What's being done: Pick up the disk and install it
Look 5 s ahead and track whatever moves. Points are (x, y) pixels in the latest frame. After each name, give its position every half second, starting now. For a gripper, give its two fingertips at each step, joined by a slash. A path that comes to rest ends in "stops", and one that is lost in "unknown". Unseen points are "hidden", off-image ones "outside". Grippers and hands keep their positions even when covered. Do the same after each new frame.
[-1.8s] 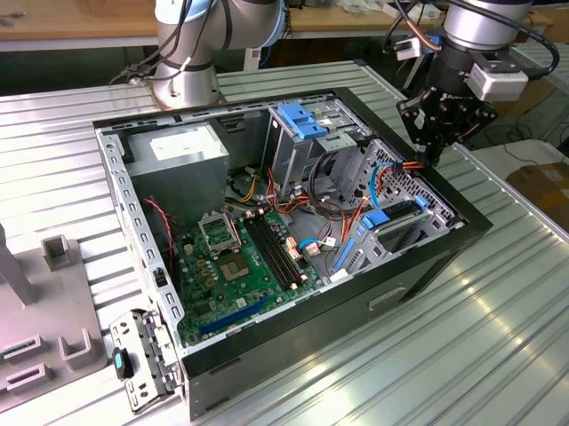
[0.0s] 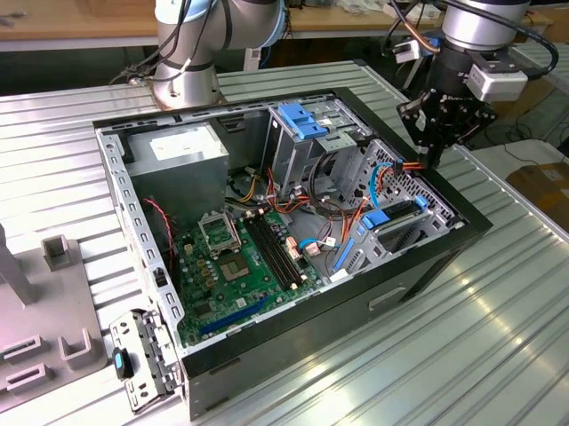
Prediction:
black SATA power cable connector: (427, 166) (427, 166) (427, 167) (427, 168) (426, 168) (425, 170) (424, 172) (422, 173) (420, 174) stops
gripper: (425, 161)/(434, 161) (428, 160)/(432, 160) (428, 161)/(433, 161) (428, 162)/(433, 162) (428, 164)/(432, 164) (427, 165)/(432, 166) (427, 166)/(431, 167) (426, 167)/(430, 169) (425, 169)/(429, 171) (421, 170)/(426, 172) (419, 172)/(423, 174)

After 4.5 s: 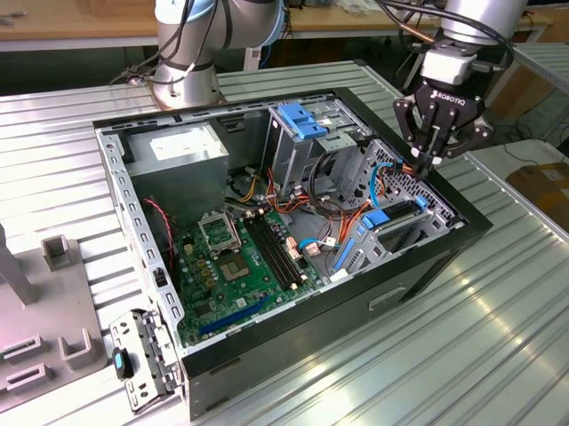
black SATA power cable connector: (418, 176) (416, 177) (415, 178) (413, 179) (413, 181) (413, 184) (411, 186) (410, 187) (409, 189) stops
gripper: (421, 170)/(426, 172) (419, 172)/(423, 174) (417, 173)/(421, 175) (416, 173)/(419, 175) (417, 176)/(421, 178) (419, 178)/(422, 181) (416, 180)/(420, 182) (412, 179)/(416, 182) (413, 183)/(416, 186) (412, 185)/(415, 188) (413, 188)/(416, 191)

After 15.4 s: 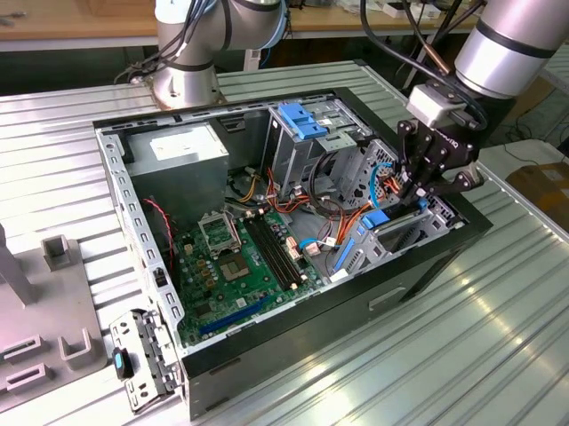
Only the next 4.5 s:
gripper: (408, 195)/(411, 198) (406, 196)/(409, 200) (406, 198)/(409, 201) (405, 193)/(412, 200) (409, 192)/(412, 195) (411, 193)/(411, 193) (411, 193)/(411, 193) (411, 192)/(411, 193) (419, 180)/(419, 181) (411, 168)/(411, 168)

